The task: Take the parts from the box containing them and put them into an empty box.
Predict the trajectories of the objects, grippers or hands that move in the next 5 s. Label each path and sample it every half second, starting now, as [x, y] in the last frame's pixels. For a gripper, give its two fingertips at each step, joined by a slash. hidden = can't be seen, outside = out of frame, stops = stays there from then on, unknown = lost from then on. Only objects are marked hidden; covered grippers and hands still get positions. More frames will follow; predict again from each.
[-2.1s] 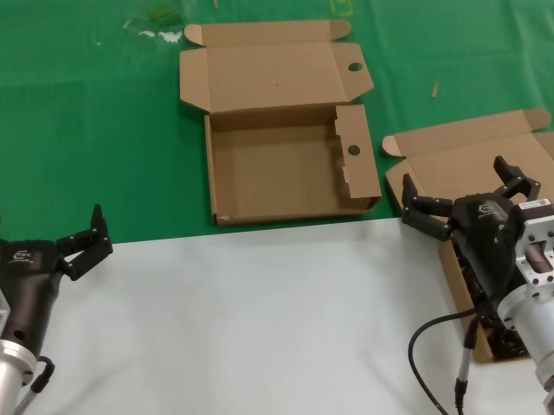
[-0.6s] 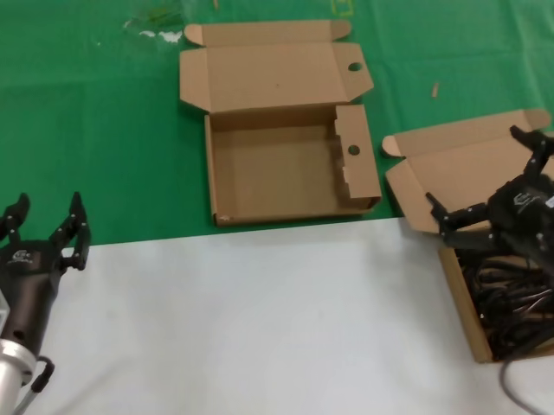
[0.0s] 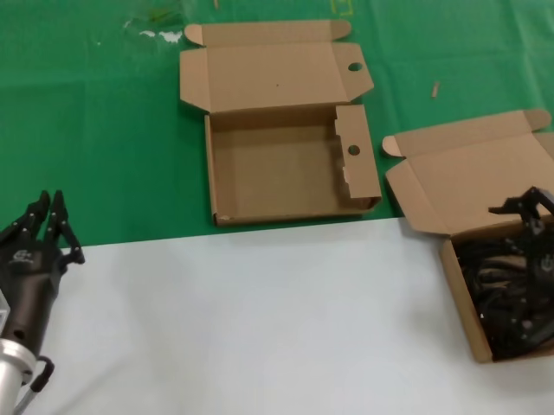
bundled black power cord: [529, 279] [529, 279] [529, 279] [529, 278] [530, 266] [466, 210] [363, 142] [291, 138] [273, 146] [273, 153] [273, 154]
robot's right gripper: [486, 314]/[493, 217] [538, 327]/[521, 236] [541, 330]/[524, 256] [525, 320]/[514, 274] [521, 288]/[517, 268] [477, 216]/[475, 198] [347, 145]/[345, 129] [275, 139]/[273, 124] [259, 151]/[256, 132] [267, 144]/[264, 101] [271, 156]/[274, 82]

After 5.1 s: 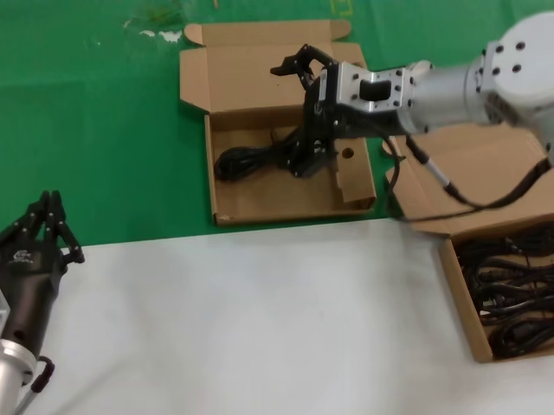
robot's left gripper: [44, 193]/[55, 193] [35, 194]/[63, 194] [15, 199]/[79, 198] [0, 205]/[90, 203] outside/[93, 205] stops
robot's right gripper: [268, 158]/[273, 80] [252, 162]/[279, 79] [260, 158]/[311, 85] [299, 157]/[368, 103] [360, 167]/[443, 136] [406, 180]/[493, 164] stops

